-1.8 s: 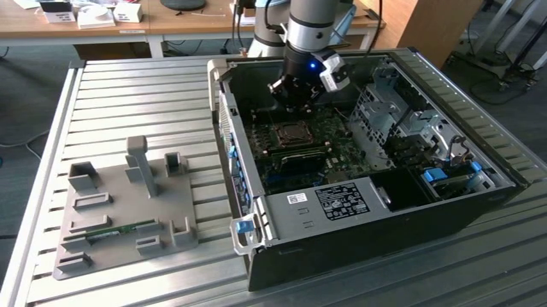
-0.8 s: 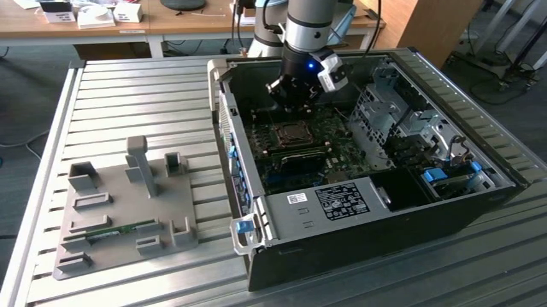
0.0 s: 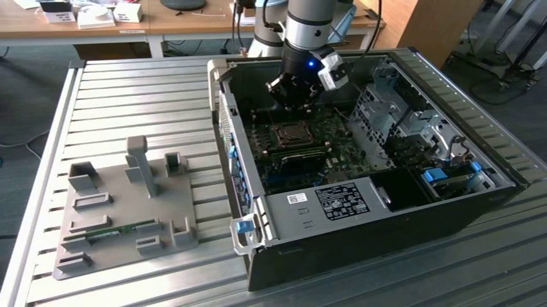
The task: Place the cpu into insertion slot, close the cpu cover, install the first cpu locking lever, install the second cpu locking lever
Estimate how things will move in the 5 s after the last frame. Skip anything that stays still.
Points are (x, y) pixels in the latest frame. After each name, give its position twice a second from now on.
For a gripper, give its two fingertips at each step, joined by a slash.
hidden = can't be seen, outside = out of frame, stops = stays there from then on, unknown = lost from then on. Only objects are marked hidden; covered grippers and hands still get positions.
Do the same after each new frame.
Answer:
gripper: (293, 117)/(293, 117) (291, 117)/(291, 117) (289, 118)/(289, 118) (288, 118)/(288, 118) (288, 117)/(288, 117) (288, 117)/(288, 117) (288, 117)/(288, 117) (286, 118)/(285, 118) (283, 118)/(283, 118) stops

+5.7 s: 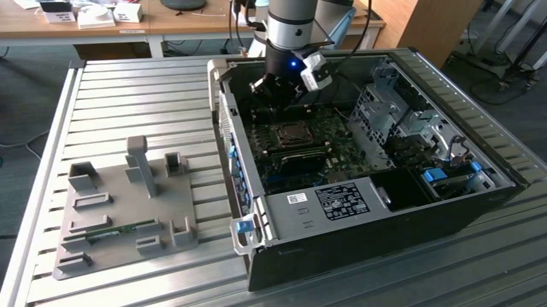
gripper: (279, 118)/(279, 118) (280, 117)/(279, 117) (280, 115)/(280, 115) (280, 115)/(280, 115) (278, 115)/(278, 115) (274, 116)/(274, 116) (270, 117)/(270, 117) (269, 117)/(269, 117) (269, 116)/(269, 116) (267, 117)/(267, 117) (265, 115)/(265, 115)

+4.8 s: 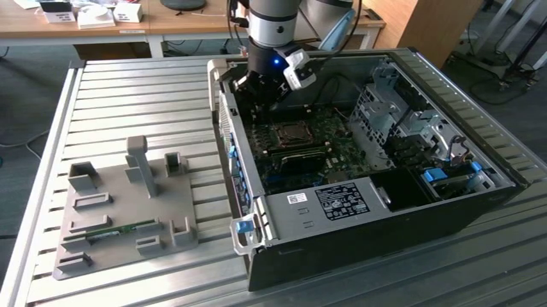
gripper: (265, 116)/(265, 116) (264, 112)/(263, 112) (262, 108)/(262, 108) stops

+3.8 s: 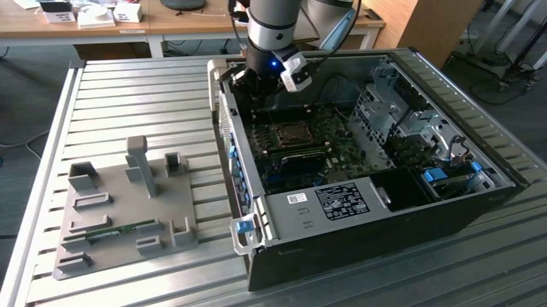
metal cpu locking lever: (265, 122) (266, 121) (267, 120) (268, 120) (269, 119) (273, 117) (278, 116) (284, 116) stops
gripper: (261, 105)/(261, 105) (261, 105)/(261, 105) (262, 104)/(261, 104) (265, 104)/(264, 104) (268, 104)/(268, 104) (273, 103)/(272, 103) (277, 103)/(276, 103) (279, 103)/(279, 103) stops

